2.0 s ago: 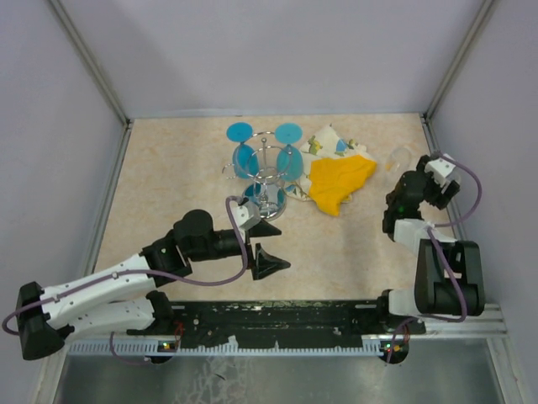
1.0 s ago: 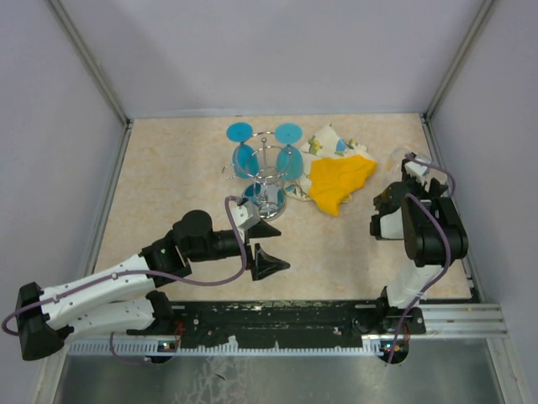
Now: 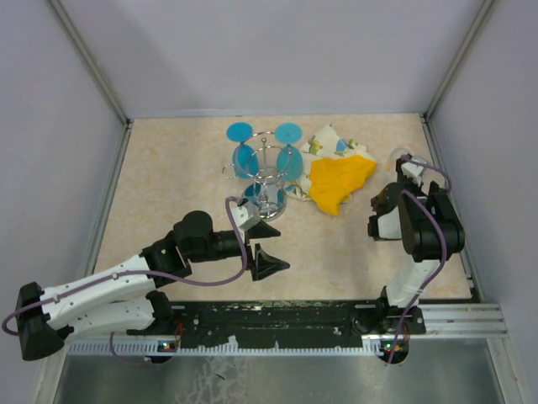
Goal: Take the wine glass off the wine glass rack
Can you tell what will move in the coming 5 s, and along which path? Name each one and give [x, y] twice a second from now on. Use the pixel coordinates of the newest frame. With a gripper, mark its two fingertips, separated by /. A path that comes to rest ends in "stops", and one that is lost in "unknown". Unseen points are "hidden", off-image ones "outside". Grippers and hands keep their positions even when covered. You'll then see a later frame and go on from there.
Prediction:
robot's left gripper: [281, 235]/[290, 264] [281, 235]/[290, 264] [281, 234]/[290, 262] [275, 220]/[290, 240] [220, 194]/[247, 200] [214, 200]/[243, 202] [208, 196]/[234, 194] [208, 199]/[234, 197] stops
robot's right gripper: [423, 172]/[446, 188] [425, 170]/[449, 188] [416, 164]/[444, 182] [390, 144]/[419, 157] [345, 112]/[359, 119] [317, 128]/[324, 136] [298, 118]/[305, 124] [294, 125]/[301, 131] [294, 125]/[301, 131] [294, 120]/[301, 125] [293, 121]/[299, 126]

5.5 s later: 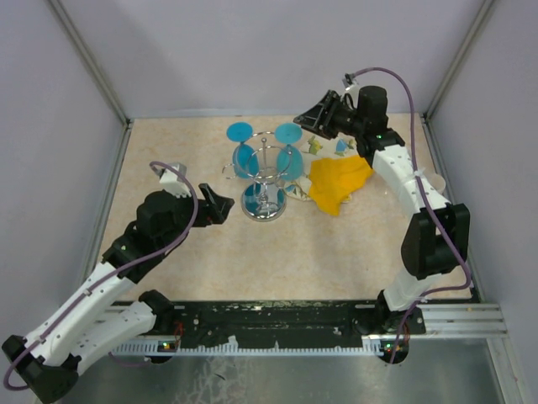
teal wine glass: [289, 154] [289, 154] [289, 154] [289, 154] [289, 154] [295, 150] [296, 149] [299, 141] [316, 129] [325, 123] [281, 184]
robot's right gripper: [294, 121]/[300, 126] [294, 122]/[300, 126] [294, 122]/[301, 127] [298, 125]/[305, 129] [295, 124]/[301, 129] [290, 126]/[296, 130] [286, 133]/[289, 135] [291, 132]/[291, 132] [313, 118]/[314, 119] [331, 114]/[331, 114] [271, 229]/[271, 229]

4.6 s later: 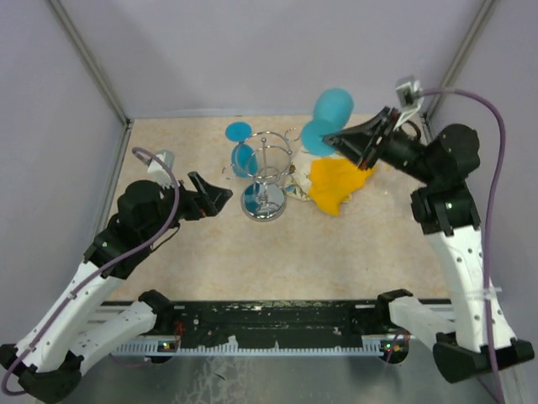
teal wine glass: [327, 121] [263, 208] [243, 221] [236, 222] [220, 212] [185, 191] [160, 170] [149, 158] [148, 160] [150, 165] [148, 173]
robot's left gripper: [207, 194]/[230, 191] [211, 197]/[223, 192] [227, 214]/[239, 204] [229, 215]/[241, 205] [214, 206]/[227, 198] [150, 177]/[177, 165] [136, 167]/[159, 156] [135, 156]/[154, 147] [131, 160]/[153, 150] [131, 168]/[153, 157] [129, 178]/[151, 165]
robot's right gripper: [323, 134]/[324, 134] [264, 240]/[264, 239] [246, 254]/[246, 253] [240, 262]/[240, 261] [239, 272]/[245, 229] [256, 253]/[272, 211] [257, 254]/[273, 215] [264, 251]/[282, 213] stops

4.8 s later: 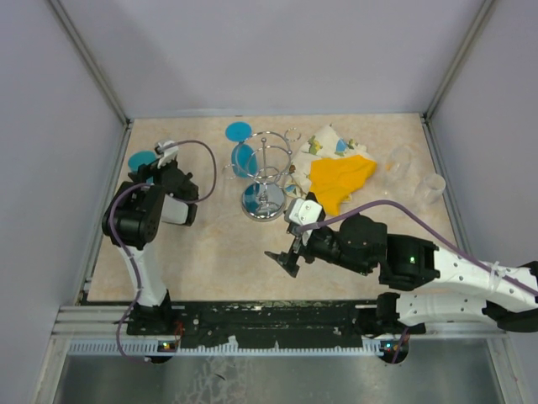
teal wine glass: [147, 170] [149, 178] [148, 184] [148, 190] [147, 195] stops
blue wine glass: [242, 152] [242, 152] [242, 152] [242, 152] [242, 152] [239, 156] [234, 164] [233, 170] stops
robot's left gripper: [130, 172]/[152, 160] [130, 182]/[151, 168] [136, 189]/[157, 175] [133, 194]/[153, 178] [138, 201]/[159, 185] [144, 199]/[165, 185] [151, 195]/[177, 179] [140, 197]/[168, 179] [144, 180]/[175, 164] [173, 178]/[212, 174] [199, 198]/[238, 207]
robot's right gripper: [266, 250]/[284, 212] [270, 249]/[288, 211] [270, 250]/[288, 212] [269, 253]/[286, 214] [272, 254]/[288, 215] [272, 254]/[288, 215] [266, 237]/[287, 204] [261, 229]/[285, 198] [272, 188]/[295, 175] [268, 189]/[291, 176] [271, 185]/[293, 174]

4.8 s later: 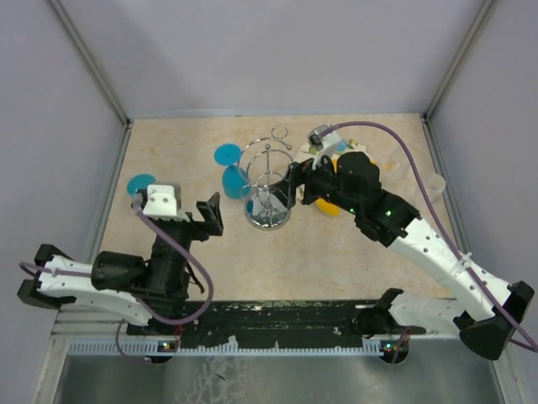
blue wine glass: [233, 172] [233, 172] [233, 172] [233, 172] [233, 172] [233, 172] [233, 172] [234, 171] [227, 166] [230, 162] [230, 157]
robot's left gripper: [179, 189]/[218, 191] [234, 215]/[274, 235] [246, 182]/[275, 202] [211, 155]/[240, 160] [196, 149]/[202, 147] [206, 148]/[214, 145] [207, 153]/[217, 149] [215, 156]/[221, 154] [222, 151]/[222, 151] [228, 149]/[229, 149] [233, 151]/[235, 150]
robot's right gripper: [270, 186]/[292, 175] [274, 183]/[297, 172] [292, 177]/[318, 168] [285, 177]/[310, 168] [292, 176]/[317, 167] [294, 176]/[319, 168] [295, 178]/[320, 170] [297, 177]/[323, 169] [300, 178]/[326, 169] [303, 178]/[329, 169] [305, 177]/[332, 169]

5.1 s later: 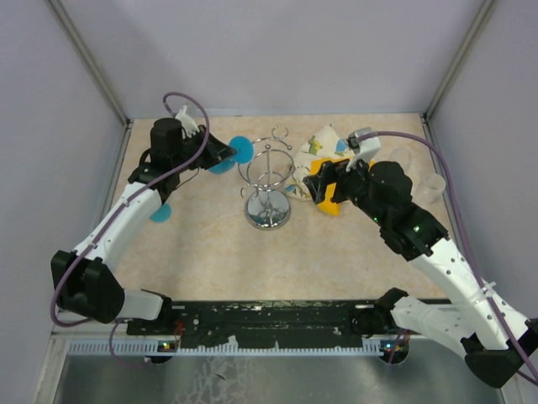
blue wine glass: [230, 156] [226, 156] [201, 151] [182, 145] [174, 135] [193, 148] [205, 155] [210, 155] [209, 153] [205, 149] [207, 148]
robot's left gripper: [234, 150]/[234, 150] [229, 149]/[229, 149] [208, 143]/[208, 143] [189, 140]/[189, 140] [183, 134]/[183, 134] [202, 171]/[202, 171] [207, 187]/[207, 187] stops
robot's right gripper: [305, 177]/[332, 169] [306, 177]/[332, 169] [306, 179]/[333, 170] [305, 181]/[332, 172] [291, 187]/[312, 175] [268, 182]/[285, 174] [236, 142]/[251, 141] [217, 134]/[227, 144] [204, 132]/[211, 148] [196, 130]/[201, 146] [196, 133]/[200, 148]

